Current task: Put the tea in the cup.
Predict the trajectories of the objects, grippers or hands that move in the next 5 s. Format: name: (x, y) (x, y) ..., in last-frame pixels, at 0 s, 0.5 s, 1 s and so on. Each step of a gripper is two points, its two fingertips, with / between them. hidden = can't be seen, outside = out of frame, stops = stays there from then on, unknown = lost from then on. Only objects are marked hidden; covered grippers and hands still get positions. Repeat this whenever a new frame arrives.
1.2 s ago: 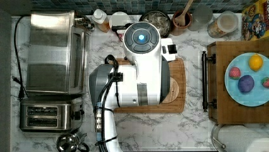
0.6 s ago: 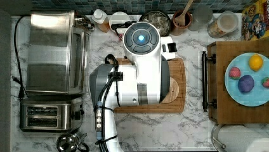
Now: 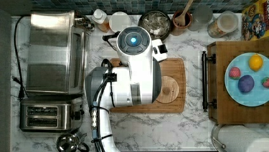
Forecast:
gripper: (141, 71)/(138, 69) (136, 80)/(133, 79) (136, 85)/(132, 84) (138, 81)/(126, 76) (140, 80)/(122, 74) (141, 81)/(123, 75) stops

